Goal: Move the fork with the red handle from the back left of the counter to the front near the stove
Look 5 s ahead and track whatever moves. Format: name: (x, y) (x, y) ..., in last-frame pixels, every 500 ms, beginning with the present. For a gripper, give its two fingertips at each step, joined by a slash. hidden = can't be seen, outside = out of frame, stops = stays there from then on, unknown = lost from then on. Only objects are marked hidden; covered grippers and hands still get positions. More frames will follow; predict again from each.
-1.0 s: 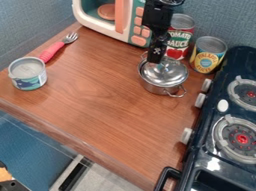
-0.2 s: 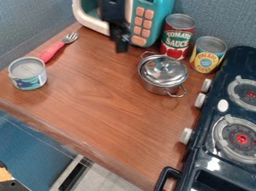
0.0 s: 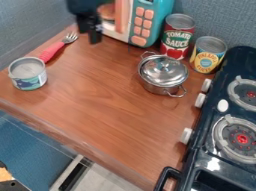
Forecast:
fork with red handle: (57, 47) (57, 47) (54, 47) (52, 47) (49, 47) (49, 47) (49, 47) (52, 37) (58, 23) (81, 43) (114, 85)
black robot gripper: (96, 43)/(83, 33) (77, 50)/(61, 41) (73, 56)/(54, 49) (69, 55)/(50, 49) (59, 52)/(39, 46) (56, 53)/(35, 48) (53, 58)/(36, 54) (52, 48)/(40, 44) (54, 36)/(44, 31) (70, 55)/(65, 49) (95, 92)/(96, 84)

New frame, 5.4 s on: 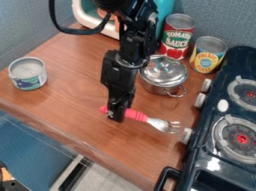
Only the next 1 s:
fork with red handle: (140, 118) (137, 126) (135, 134)
black robot gripper: (116, 121)/(122, 112) (111, 128)/(117, 119) (106, 135)/(112, 125)

